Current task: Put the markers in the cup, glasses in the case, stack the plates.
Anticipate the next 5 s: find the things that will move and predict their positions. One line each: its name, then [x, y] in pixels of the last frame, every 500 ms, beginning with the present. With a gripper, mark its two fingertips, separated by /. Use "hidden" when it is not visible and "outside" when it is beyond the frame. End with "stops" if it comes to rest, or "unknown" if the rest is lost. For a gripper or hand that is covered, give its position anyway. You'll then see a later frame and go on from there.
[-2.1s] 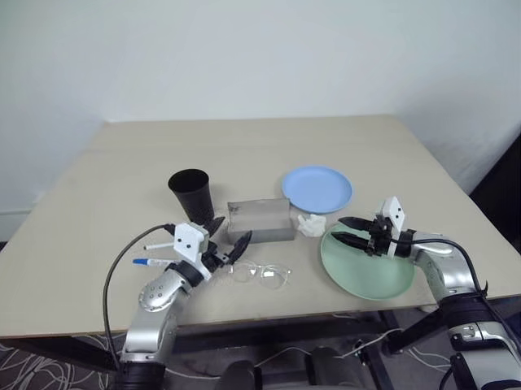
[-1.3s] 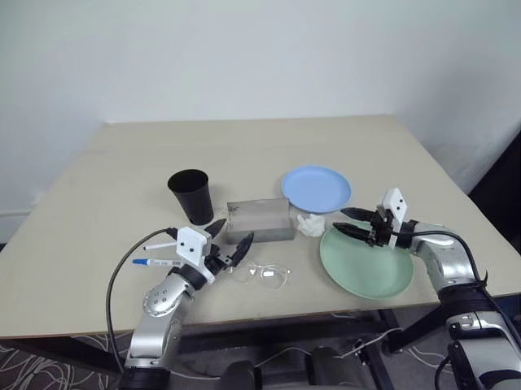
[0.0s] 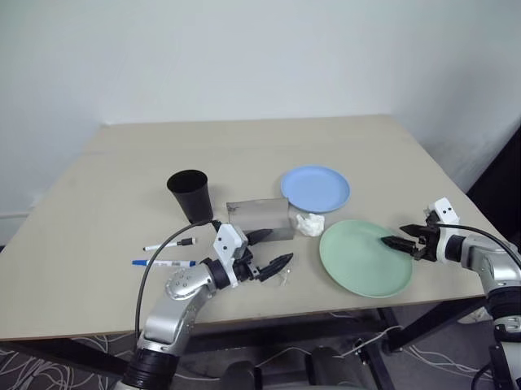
green plate: [366, 259] [363, 257] [346, 229] [320, 181] [316, 190] stops
crumpled white tissue: [310, 225] [310, 225] [310, 225] [309, 225] [306, 225] [306, 225] [307, 224] [313, 204] [321, 180] [320, 189] [316, 198]
left gripper: [273, 231]/[293, 253] [275, 231]/[295, 255] [275, 231]/[295, 254] [273, 229]/[293, 252] [266, 228]/[285, 250] [253, 222]/[274, 243] [251, 221]/[272, 242] [251, 220]/[272, 242] [251, 220]/[272, 242] [255, 227]/[268, 254] [262, 240]/[262, 272]
right gripper: [399, 227]/[380, 239] [388, 231]/[379, 235] [372, 206]/[368, 208] [353, 165]/[350, 168] [349, 168]/[344, 174] [331, 198]/[319, 214] [312, 214]/[301, 233] [316, 205]/[309, 211] [323, 179]/[314, 188] [321, 187]/[313, 201] [313, 200]/[307, 217]

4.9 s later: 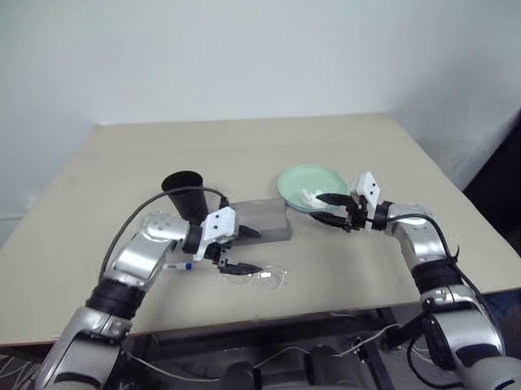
clear eyeglasses: [255, 275] [255, 275] [257, 266] [260, 265] [260, 265] [260, 265] [260, 266] [260, 255] [260, 227] [262, 220] [261, 222]
left gripper: [261, 236]/[263, 270] [265, 256]/[258, 281] [267, 262]/[264, 271] [264, 246]/[261, 257] [263, 234]/[260, 244] [265, 252]/[261, 262] [265, 258]/[261, 265] [262, 247]/[260, 251] [259, 221]/[258, 224] [261, 214]/[259, 217] [263, 214]/[261, 219]
right gripper: [315, 197]/[309, 214] [307, 214]/[302, 232] [304, 215]/[300, 234] [303, 217]/[297, 236] [301, 216]/[296, 235] [301, 216]/[295, 235] [302, 218]/[295, 236] [302, 216]/[295, 234] [302, 213]/[296, 231] stops

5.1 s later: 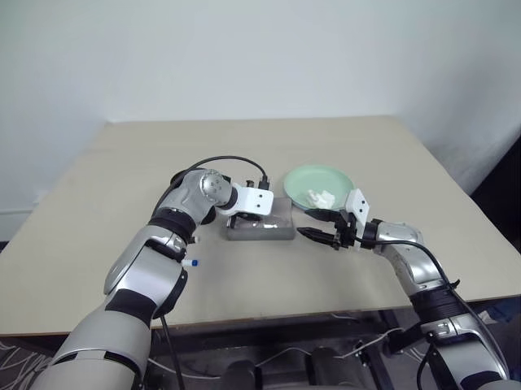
blue-capped marker: [166, 262] [166, 262] hidden [166, 262] [166, 262] [166, 262] [166, 262] [166, 262] [166, 262] [172, 259] [197, 231]
left gripper: [264, 214]/[261, 219] [277, 194]/[276, 202] [263, 196]/[261, 202] [262, 190]/[261, 197] [253, 193]/[252, 199] [230, 214]/[225, 227] [207, 235]/[199, 255] [188, 253]/[178, 277] [189, 257]/[180, 277] [194, 257]/[190, 264] [213, 220]/[211, 227]
right gripper: [304, 211]/[296, 229] [303, 209]/[296, 227] [303, 199]/[296, 217] [303, 201]/[296, 219] [302, 202]/[294, 219] [298, 203]/[291, 221] [294, 204]/[287, 223] stops

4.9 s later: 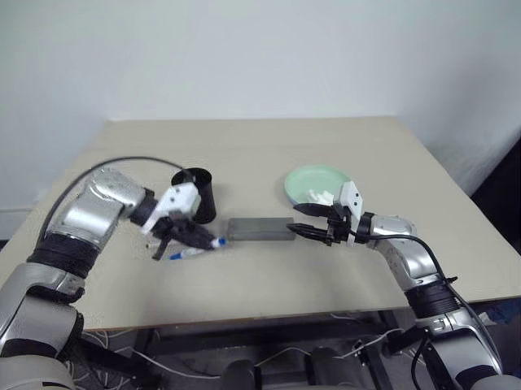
blue-capped marker: [197, 249] [197, 157] [187, 145] [190, 165] [193, 185] [194, 193] stops
black-capped marker: [173, 242] [173, 242] [173, 242] [173, 242] [173, 242] [173, 242] [173, 242] [173, 245] [194, 213] [215, 152] [191, 132]
left gripper: [217, 241]/[213, 249] [199, 136]/[204, 141] [184, 123]/[189, 126] [180, 131]/[187, 144] [175, 140]/[185, 161] [173, 189]/[176, 214] [179, 228]/[177, 252] [185, 239]/[184, 255] [203, 206]/[203, 211] [216, 139]/[220, 143] [190, 122]/[195, 124]

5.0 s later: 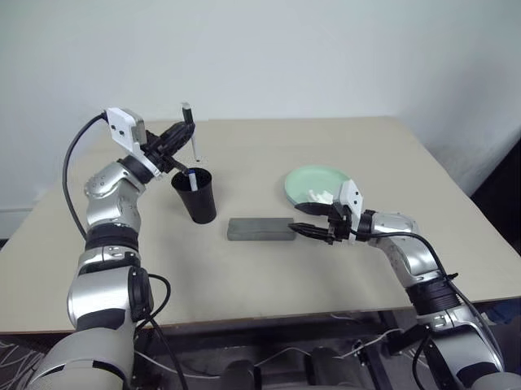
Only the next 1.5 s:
black-capped marker: [191, 132] [195, 161] [201, 197] [201, 197]
left gripper: [190, 122]/[195, 124] [195, 136]/[200, 141] [184, 127]/[204, 136] [201, 184]/[219, 197]
right gripper: [295, 206]/[287, 225] [296, 206]/[288, 225] [296, 208]/[289, 226] [311, 209]/[304, 226]

